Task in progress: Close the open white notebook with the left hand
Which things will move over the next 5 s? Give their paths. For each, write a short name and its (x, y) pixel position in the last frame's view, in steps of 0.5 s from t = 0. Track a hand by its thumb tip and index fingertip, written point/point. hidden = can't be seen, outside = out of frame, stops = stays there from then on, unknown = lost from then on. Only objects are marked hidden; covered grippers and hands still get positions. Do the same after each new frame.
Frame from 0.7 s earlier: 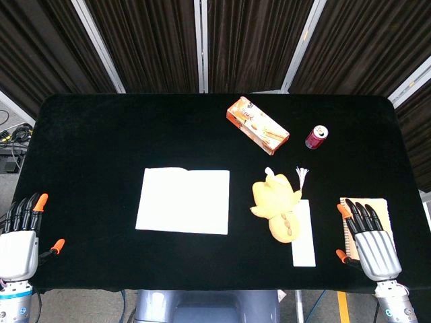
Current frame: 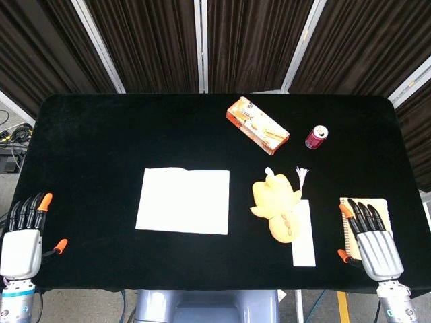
white notebook: (184, 201) (184, 201) (184, 201) (184, 201) (184, 201) (184, 200) (186, 198) (195, 198) (204, 200) stops
left robot hand: (65, 240)/(51, 194) (95, 238)/(93, 196) (122, 236)/(131, 196) (140, 232)/(150, 196) (147, 230)/(159, 195) (153, 229)/(165, 196) (156, 223)/(168, 190) (165, 212)/(177, 178) (169, 206)/(179, 172) (130, 219)/(132, 180) (89, 234)/(82, 190)

